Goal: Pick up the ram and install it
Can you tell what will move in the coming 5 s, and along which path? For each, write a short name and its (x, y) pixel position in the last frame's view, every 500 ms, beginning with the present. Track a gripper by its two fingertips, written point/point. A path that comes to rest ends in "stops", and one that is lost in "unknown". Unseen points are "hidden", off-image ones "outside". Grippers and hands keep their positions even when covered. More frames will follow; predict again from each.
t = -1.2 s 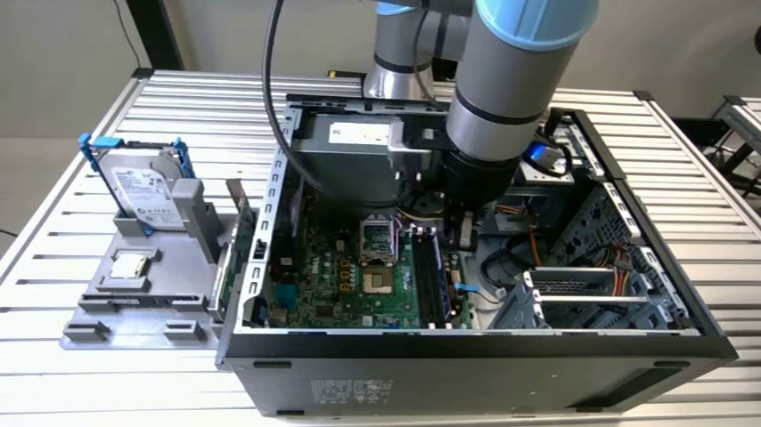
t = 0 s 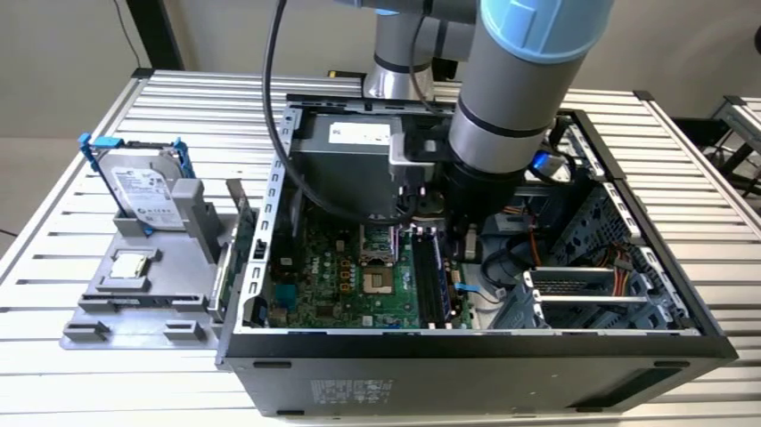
gripper: (450, 254)/(450, 254) (449, 257)/(449, 257) (447, 260)/(447, 260) (447, 261)/(447, 261) (445, 263)/(445, 263) (444, 267)/(444, 267) (443, 268)/(443, 268) (446, 260)/(446, 260) (449, 250)/(449, 250) (452, 243)/(452, 243) (455, 236)/(455, 236)

